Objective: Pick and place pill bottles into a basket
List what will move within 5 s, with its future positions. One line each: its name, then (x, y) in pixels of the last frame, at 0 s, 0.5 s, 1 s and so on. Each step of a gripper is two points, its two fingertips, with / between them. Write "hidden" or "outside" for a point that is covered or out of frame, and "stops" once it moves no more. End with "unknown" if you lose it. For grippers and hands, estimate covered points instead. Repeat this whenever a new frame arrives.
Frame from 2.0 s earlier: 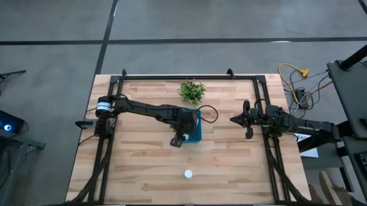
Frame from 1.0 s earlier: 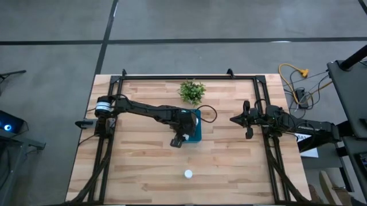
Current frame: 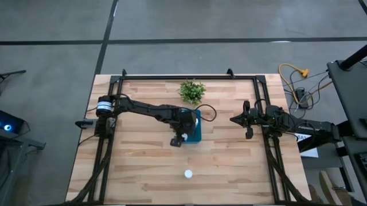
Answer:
robot's left gripper: (189, 133)/(186, 140) (191, 132)/(188, 140) (191, 128)/(188, 136) (183, 136)/(183, 138) (170, 143)/(170, 143) (164, 144)/(164, 144) (162, 144)/(162, 144) (152, 141)/(152, 141) (141, 146)/(141, 146) (140, 144)/(140, 144) (140, 140)/(140, 140)
robot's right gripper: (230, 119)/(230, 119) (230, 119)/(230, 119) (230, 120)/(230, 119) (229, 120)/(229, 120) (229, 123)/(229, 123) (225, 122)/(225, 122) (209, 129)/(209, 129) (203, 133)/(203, 133) (203, 134)/(203, 134) (204, 138)/(204, 138) (198, 142)/(198, 142)

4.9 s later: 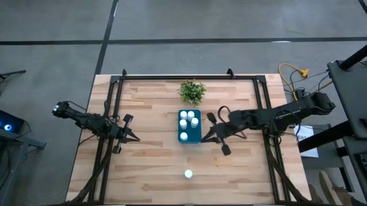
robot's left gripper: (139, 140)/(139, 140) (142, 133)/(142, 133) (145, 132)/(145, 132) stops
robot's right gripper: (201, 141)/(201, 141) (188, 150)/(188, 150) (193, 160)/(193, 160) (194, 165)/(193, 162) (191, 167)/(190, 161) (190, 171)/(187, 161) (191, 176)/(188, 165) (191, 177)/(188, 167) (190, 179)/(187, 169) stops

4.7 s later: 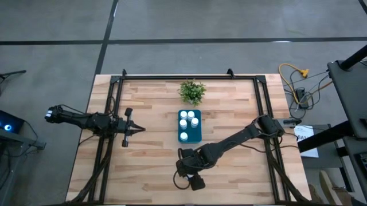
white pill bottle: (189, 173) hidden hidden hidden (192, 138) (196, 134) (198, 131) (196, 133) (194, 135) stops
robot's right gripper: (188, 180)/(185, 170) (188, 178)/(186, 170) (187, 177)/(186, 171) (187, 155)/(186, 149) (193, 139)/(193, 133) (196, 135)/(196, 130) (198, 132)/(198, 127) (193, 137)/(193, 132) (194, 137)/(194, 132) (194, 139)/(194, 134) (194, 140)/(193, 134)

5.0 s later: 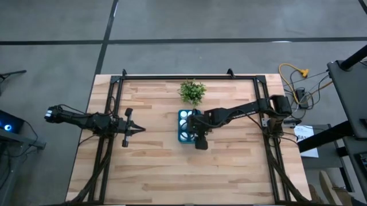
robot's right gripper: (194, 140)/(193, 134) (193, 142)/(193, 135) (191, 142)/(191, 135) (191, 136)/(190, 133) (194, 132)/(194, 132) (207, 131)/(207, 131) (216, 132)/(216, 132) (226, 128)/(226, 128) (234, 126)/(234, 126) stops

